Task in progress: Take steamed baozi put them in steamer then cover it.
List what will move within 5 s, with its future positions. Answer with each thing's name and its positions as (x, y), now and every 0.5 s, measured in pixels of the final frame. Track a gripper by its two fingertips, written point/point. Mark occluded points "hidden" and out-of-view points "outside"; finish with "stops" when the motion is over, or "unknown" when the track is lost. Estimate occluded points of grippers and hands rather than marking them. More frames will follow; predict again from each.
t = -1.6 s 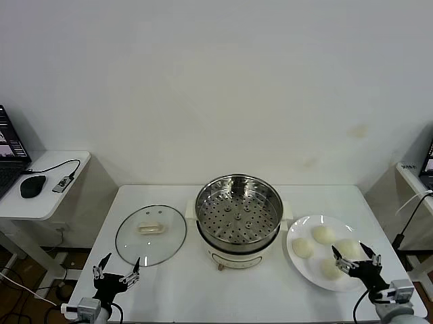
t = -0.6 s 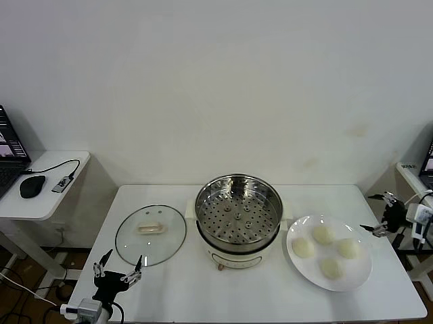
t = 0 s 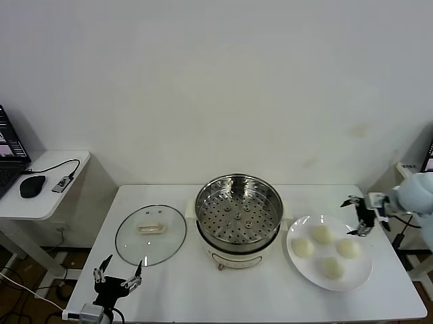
white baozi: (323, 235) (323, 235) (323, 235) (323, 234) (325, 227) (309, 197) (281, 166) (256, 175) (240, 184) (236, 190) (233, 195)
robot's right gripper: (332, 212)/(338, 236) (321, 219)/(329, 241) (320, 224)/(328, 246) (323, 225)/(328, 244) (326, 215)/(331, 233) (305, 173)/(310, 191) (256, 154)/(267, 170) (236, 174)/(253, 183) (230, 183)/(248, 189) (225, 190)/(243, 196) (225, 188)/(246, 196)

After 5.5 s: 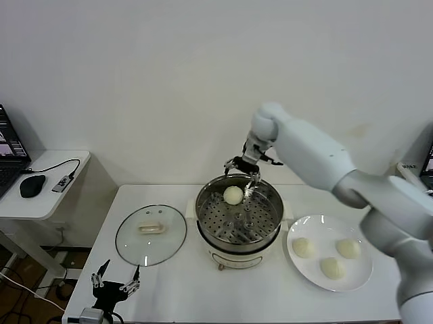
white baozi: (302, 247) (302, 247) (302, 247) (302, 247) (302, 247) (302, 247) (302, 247) (302, 248) (314, 238) (313, 210) (261, 188)
robot's left gripper: (111, 259)/(140, 264) (115, 257)/(145, 263) (118, 259)/(147, 266) (119, 263)/(148, 270) (119, 264)/(148, 270) (120, 265)/(148, 271) (120, 264)/(148, 271) (121, 265)/(149, 272) (125, 261)/(153, 268) (124, 255)/(152, 262) (120, 250)/(150, 256)
robot's right gripper: (237, 171)/(257, 186) (294, 176)/(304, 200) (318, 209)/(324, 233) (316, 225)/(321, 249) (307, 232)/(311, 256) (303, 235)/(307, 259) (304, 237)/(308, 260) (305, 243)/(307, 255) (321, 229)/(323, 240) (305, 194)/(306, 206) (251, 185)/(252, 196)

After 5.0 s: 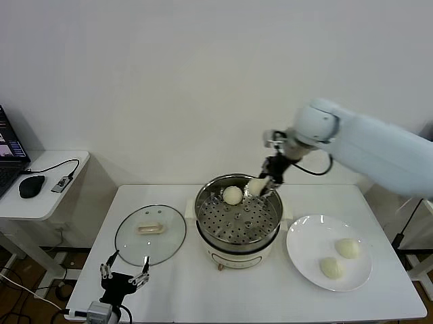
white baozi: (257, 187) (230, 200) (211, 212) stops
robot's left gripper: (120, 250)/(150, 256) (119, 249)/(149, 255) (122, 249)/(151, 255) (123, 248)/(153, 254) (126, 248)/(155, 255) (125, 252)/(155, 259) (127, 259)/(157, 265) (128, 260)/(157, 266) (129, 261)/(158, 268) stops
robot's right gripper: (248, 185)/(250, 196) (219, 202)/(221, 212) (212, 210)/(214, 221) (214, 198)/(218, 221) (255, 181)/(261, 205) (307, 205)/(315, 231) (328, 235)/(338, 261) (333, 249)/(343, 275) (333, 255)/(342, 281) (332, 256)/(341, 281) (335, 261)/(341, 278)

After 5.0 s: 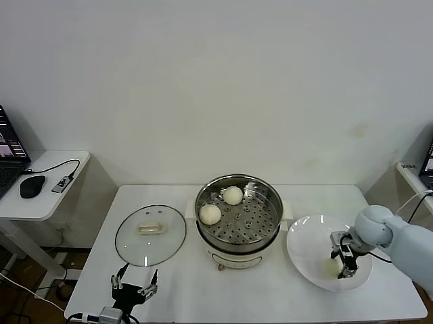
white baozi: (332, 268) (327, 239) (313, 210) (271, 185) (252, 202) (243, 219) (236, 228) (234, 232) stops
robot's left gripper: (130, 263)/(158, 269) (133, 260)/(161, 266) (128, 256)/(157, 262) (126, 256)/(155, 261) (125, 256)/(154, 261) (126, 256)/(155, 261) (126, 256)/(155, 262) (126, 256)/(155, 261) (129, 252)/(157, 258) (128, 255)/(156, 261) (129, 263)/(158, 270)
robot's right gripper: (335, 261)/(341, 278) (336, 244)/(341, 259) (303, 190)/(310, 204) (259, 180)/(273, 191) (244, 204)/(261, 207) (234, 221)/(250, 220) (227, 231)/(244, 230) (224, 219)/(250, 222) (254, 180)/(277, 198) (315, 184)/(325, 209) (339, 209)/(346, 233)

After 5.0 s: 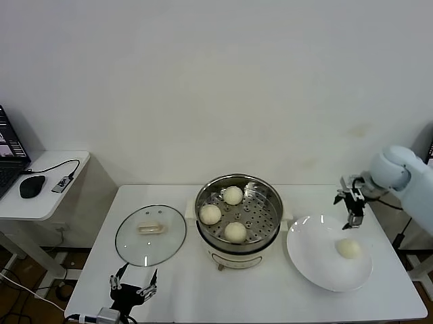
white baozi: (348, 248) (348, 248) (348, 248) (348, 247) (347, 247) (349, 236) (316, 215) (275, 192) (264, 194) (261, 202) (258, 211)
robot's left gripper: (129, 263)/(158, 270) (128, 265)/(156, 272) (129, 267)/(157, 274) (130, 267)/(157, 274) (131, 266)/(158, 273) (131, 262)/(159, 269) (123, 255)/(152, 262) (117, 251)/(146, 257) (118, 249)/(147, 255) (119, 250)/(148, 256) (121, 252)/(149, 257)
robot's right gripper: (339, 209)/(346, 233) (351, 229)/(357, 253) (351, 237)/(357, 261) (348, 237)/(354, 261) (347, 240)/(351, 257) (350, 231)/(351, 244) (317, 196)/(319, 210) (271, 182)/(273, 195) (259, 193)/(261, 205) (261, 204)/(263, 216) (261, 201)/(264, 220)

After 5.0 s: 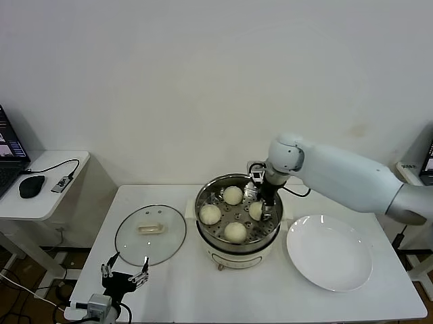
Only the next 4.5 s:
robot's left gripper: (121, 252)/(149, 257) (119, 248)/(148, 254) (115, 241)/(144, 244) (113, 233)/(142, 237) (110, 219)/(135, 231) (132, 216)/(143, 232) (142, 215)/(149, 231) (139, 212)/(145, 228) (138, 207)/(144, 223) (138, 204)/(144, 220)
robot's right gripper: (261, 201)/(264, 220) (267, 180)/(267, 204) (295, 145)/(280, 168) (333, 162)/(307, 172) (363, 215)/(336, 214) (373, 235)/(345, 230) (377, 243)/(348, 237) (379, 247)/(350, 241) stops

